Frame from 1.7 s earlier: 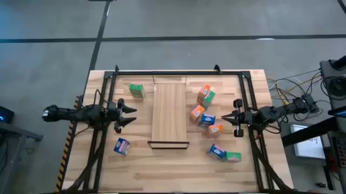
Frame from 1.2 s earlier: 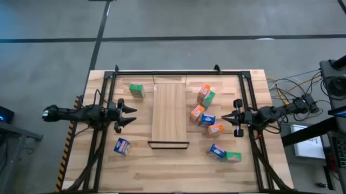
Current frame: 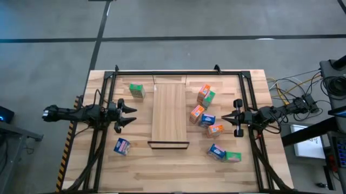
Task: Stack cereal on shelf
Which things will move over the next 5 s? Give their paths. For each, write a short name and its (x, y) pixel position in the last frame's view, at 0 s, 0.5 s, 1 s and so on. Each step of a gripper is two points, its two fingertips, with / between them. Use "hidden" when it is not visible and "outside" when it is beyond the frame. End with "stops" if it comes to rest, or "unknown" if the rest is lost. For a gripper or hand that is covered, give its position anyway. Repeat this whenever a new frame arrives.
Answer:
robot's left gripper: (137, 111)/(137, 118) (137, 110)/(136, 117) (129, 102)/(126, 109) (121, 93)/(118, 98) (132, 93)/(131, 97) (137, 106)/(140, 109) (117, 131)/(124, 134) (114, 139)/(123, 144) (115, 140)/(124, 145) (117, 142)/(125, 147) (119, 144)/(124, 148)
robot's right gripper: (219, 119)/(219, 119) (220, 119)/(220, 119) (224, 115)/(224, 115) (228, 111)/(227, 111) (219, 107)/(219, 107) (220, 105)/(220, 105) stops

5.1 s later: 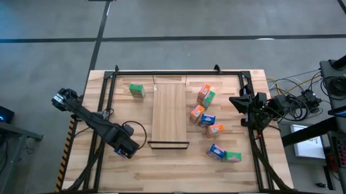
blue cereal box: (122, 148) (134, 128) (146, 108) hidden hidden (176, 108) (175, 107) stops
robot's left gripper: (119, 144)/(124, 149) (125, 131)/(129, 137) (142, 104)/(145, 111) (161, 96)/(158, 103) (166, 102)/(161, 108) (174, 102)/(169, 107) (171, 102)/(166, 107) (173, 101)/(167, 106) (170, 98)/(166, 104) (160, 104)/(160, 104) (164, 103)/(164, 103)

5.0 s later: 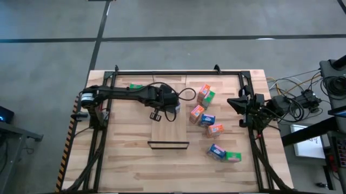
blue cereal box: (175, 105) (175, 104) (175, 104) (177, 103) (180, 102) (183, 102) stops
robot's left gripper: (164, 103)/(164, 103) (169, 98)/(169, 98) (170, 97)/(170, 97) (172, 107)/(172, 107) (172, 104)/(172, 104) (176, 102)/(176, 102) (177, 98)/(177, 98) (178, 95)/(178, 95) (174, 110)/(174, 110) (182, 108)/(182, 108) (183, 103)/(183, 103)

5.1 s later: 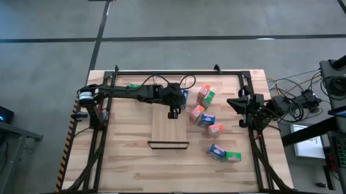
robot's left gripper: (182, 103)/(182, 103) (179, 103)/(179, 103) (170, 103)/(170, 103) (165, 99)/(165, 99) (162, 96)/(162, 96) stops
robot's right gripper: (220, 104)/(220, 104) (219, 101)/(219, 101) (212, 98)/(212, 98) (201, 102)/(201, 102) (196, 100)/(196, 100) (189, 96)/(189, 96) (184, 95)/(185, 95) (187, 98)/(188, 98) (183, 108)/(183, 108) (181, 104)/(181, 104) (180, 101)/(180, 101)

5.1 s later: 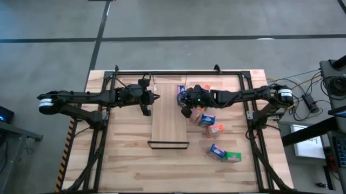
blue cereal box: (181, 95) (181, 93) (181, 90) stops
robot's right gripper: (180, 100)/(180, 100) (181, 96)/(181, 96) (179, 94)/(179, 94) (179, 93)/(179, 93) (180, 94)/(181, 94) (182, 93)/(182, 93) (181, 96)/(181, 96) (184, 113)/(185, 113) (192, 114)/(192, 114) (192, 118)/(192, 114) (198, 116)/(196, 105)

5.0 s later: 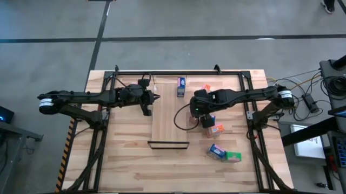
orange cereal box: (197, 114) (197, 114) (197, 114) (197, 114) hidden hidden (177, 109) stops
robot's left gripper: (160, 96)/(160, 96) (160, 96)/(160, 96) (160, 96)/(160, 96) (160, 96)/(160, 96) (159, 95)/(159, 95) (156, 94)/(156, 94) (156, 94)/(156, 94) (156, 94)/(156, 94) (156, 95)/(156, 95) (159, 104)/(159, 104) (162, 112)/(162, 112)
robot's right gripper: (198, 116)/(196, 105) (198, 117)/(195, 107) (197, 117)/(195, 107) (197, 116)/(195, 110) (189, 110)/(191, 105) (180, 110)/(184, 107) (178, 109)/(182, 106) (178, 109)/(182, 106) (175, 110)/(181, 104) (181, 107)/(185, 100) (187, 106)/(187, 106)

